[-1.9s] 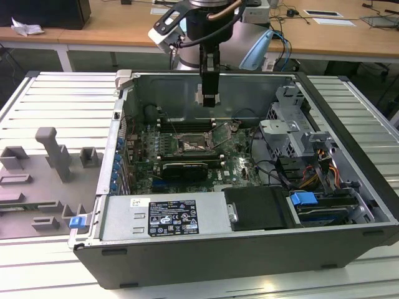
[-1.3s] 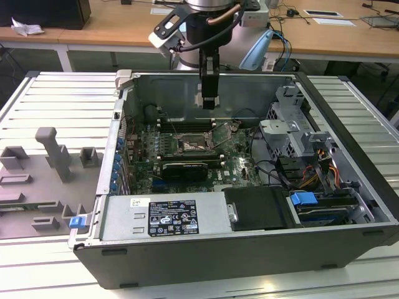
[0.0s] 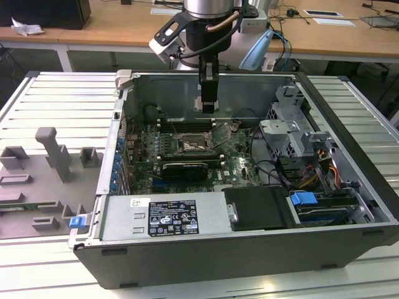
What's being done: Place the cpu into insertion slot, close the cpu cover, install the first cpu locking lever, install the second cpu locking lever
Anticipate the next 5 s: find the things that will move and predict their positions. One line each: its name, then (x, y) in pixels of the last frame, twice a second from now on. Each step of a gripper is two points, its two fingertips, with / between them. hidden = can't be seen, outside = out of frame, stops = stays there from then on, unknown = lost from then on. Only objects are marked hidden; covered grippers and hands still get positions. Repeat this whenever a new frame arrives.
silver CPU chip: (207, 103) (207, 106) (206, 108) (206, 110) (206, 111) (206, 112) (206, 113) stops
gripper: (208, 115)/(208, 102) (208, 118)/(208, 104) (208, 120)/(207, 106) (208, 120)/(207, 107) (208, 121)/(207, 107) (207, 122)/(207, 108) (207, 123)/(207, 109) stops

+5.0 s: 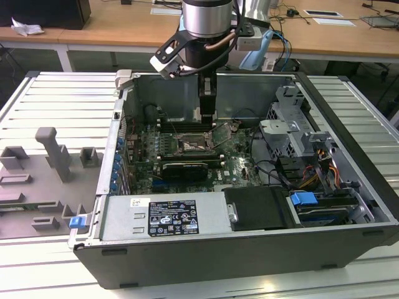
silver CPU chip: (205, 115) (205, 116) (205, 117) (204, 118) (203, 118) (202, 120) (201, 121) (201, 122) stops
gripper: (207, 126)/(207, 112) (207, 127)/(206, 113) (207, 127)/(206, 113) (206, 128)/(206, 114) (205, 128)/(205, 114) (203, 129)/(202, 115) (203, 131)/(201, 117) (203, 132)/(201, 118) stops

